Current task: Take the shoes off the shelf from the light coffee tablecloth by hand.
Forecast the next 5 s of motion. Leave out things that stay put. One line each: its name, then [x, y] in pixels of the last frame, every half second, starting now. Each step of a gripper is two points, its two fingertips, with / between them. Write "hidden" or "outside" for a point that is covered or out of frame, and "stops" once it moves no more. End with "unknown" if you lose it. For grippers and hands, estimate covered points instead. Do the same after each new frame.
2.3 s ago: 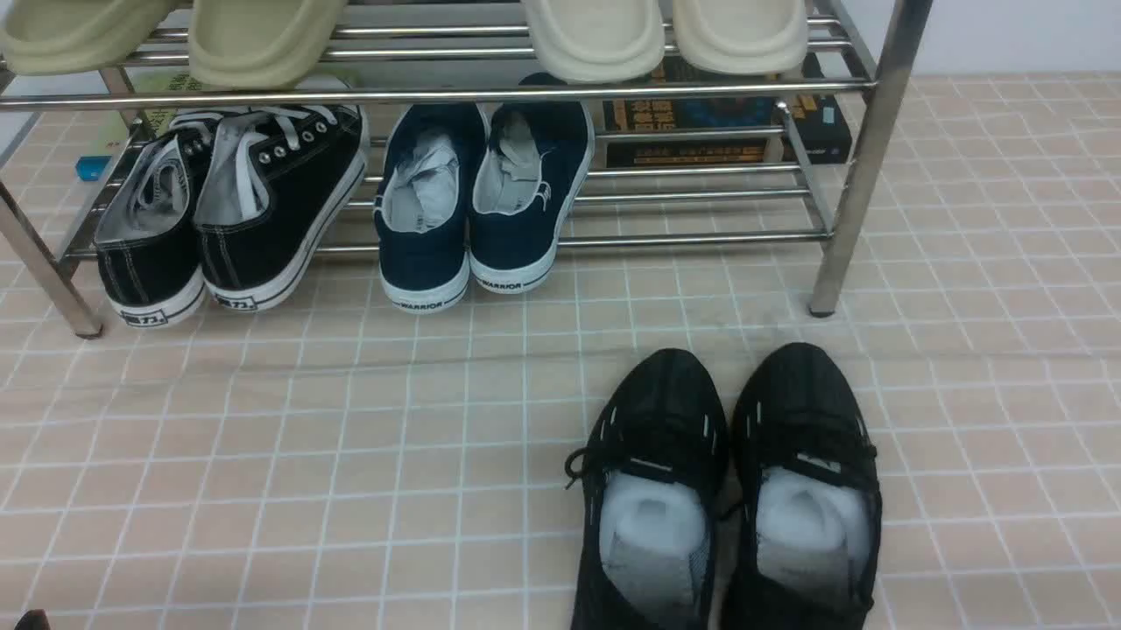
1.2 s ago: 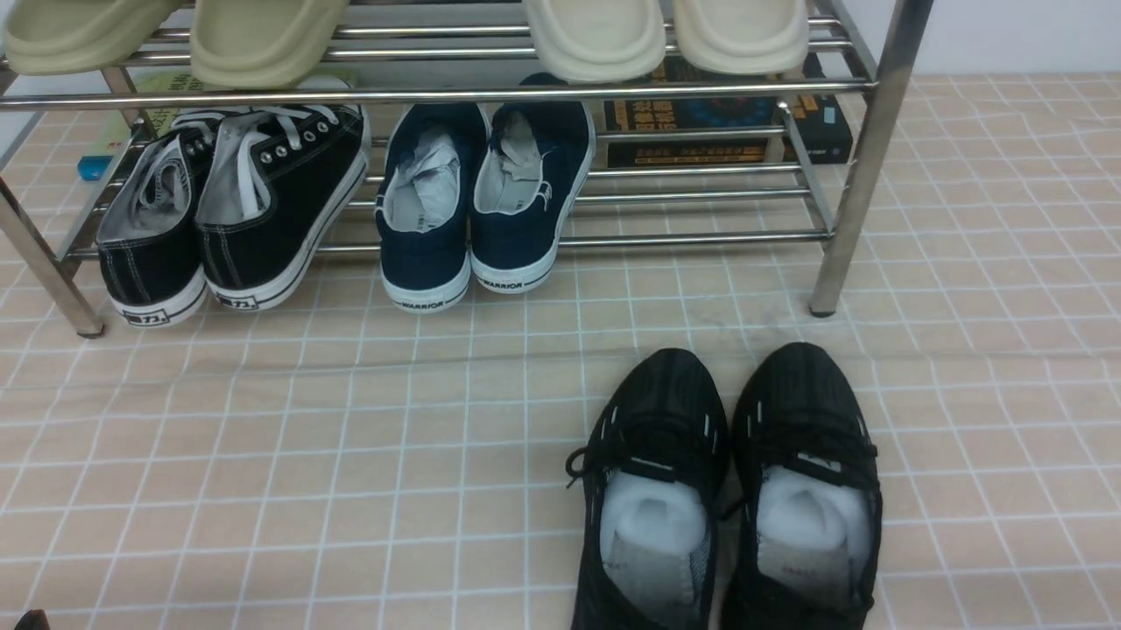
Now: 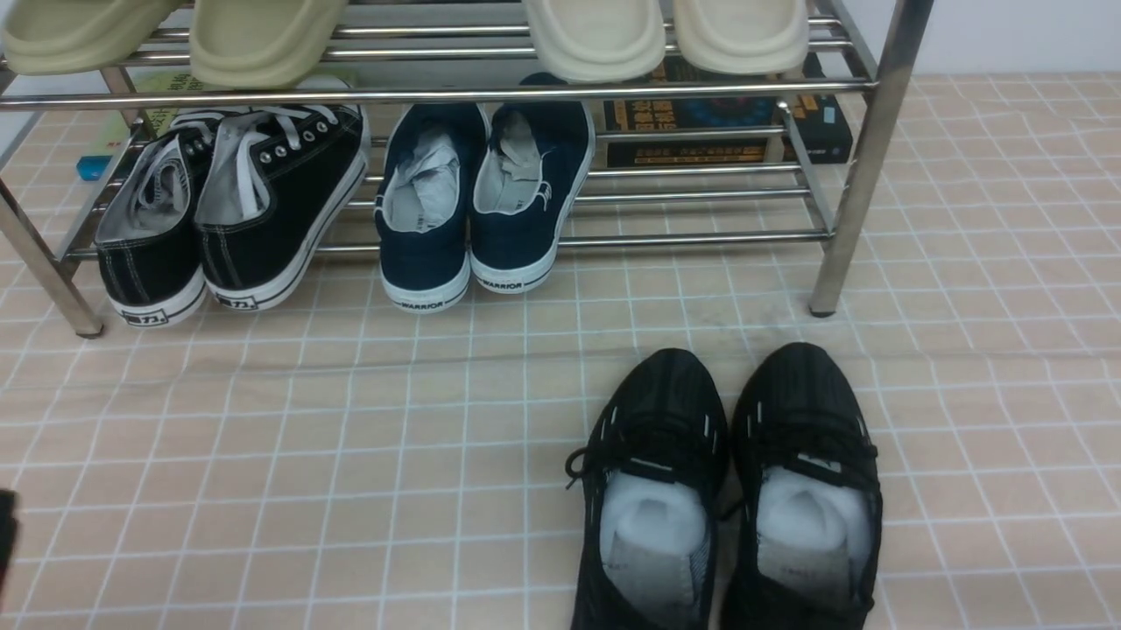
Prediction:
black canvas sneaker with white laces: [158, 220] [158, 220] [158, 220] [158, 220] [158, 220] [155, 223] [144, 224] [100, 215] [74, 467] [72, 505] [74, 474]
robot's left gripper: [0, 532]/outside outside [152, 332]/[152, 332] [62, 240]/[64, 240] [78, 214]/[97, 209] [93, 252]/[144, 239] [74, 251]/[76, 251] outside outside outside outside

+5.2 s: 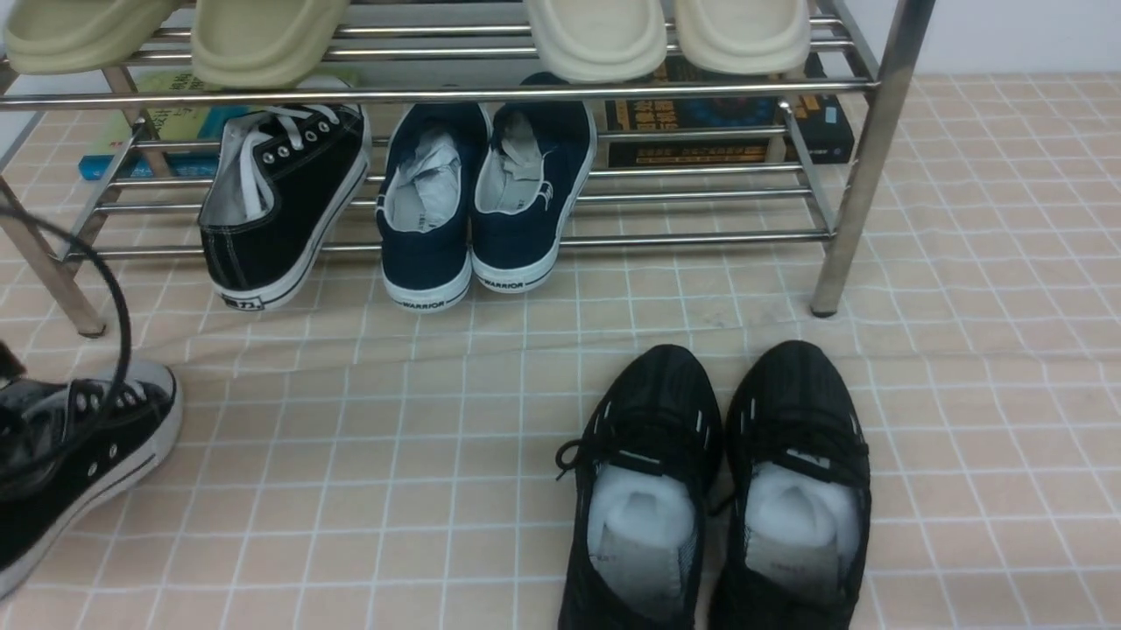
black canvas sneaker with white laces: [75, 462] [83, 483] [91, 504] [96, 516] stops
black canvas sneaker with white laces: [278, 198] [278, 198] [278, 198] [278, 198] [278, 198] [278, 198] [267, 215] [253, 301] [243, 428] [228, 489] [234, 493]
robot's left gripper: outside outside outside outside [138, 237]/[148, 232] [144, 201]/[204, 181] [214, 241]/[226, 237] [138, 279]/[141, 278] [180, 506]/[184, 505] [146, 585]/[150, 583] [168, 604]/[185, 595]

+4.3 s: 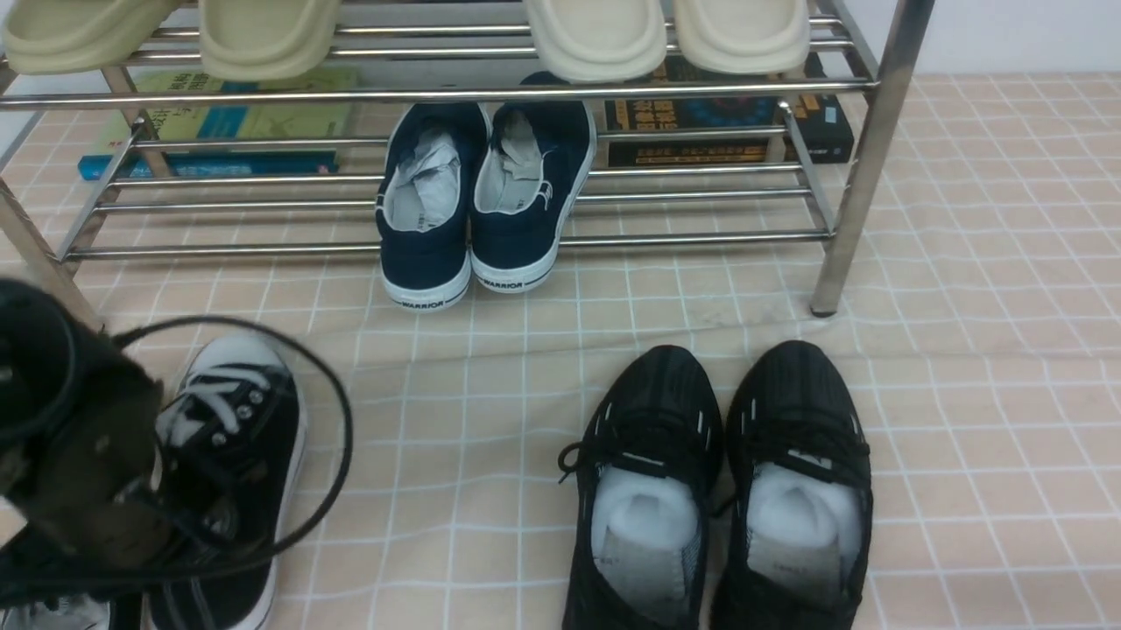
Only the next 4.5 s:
robot's left gripper: [149, 568]/[153, 566] [165, 595]/[171, 592] [110, 556]/[158, 539] outside [68, 585]/[69, 585] [44, 494]/[48, 495] [109, 574]/[117, 575] outside stops

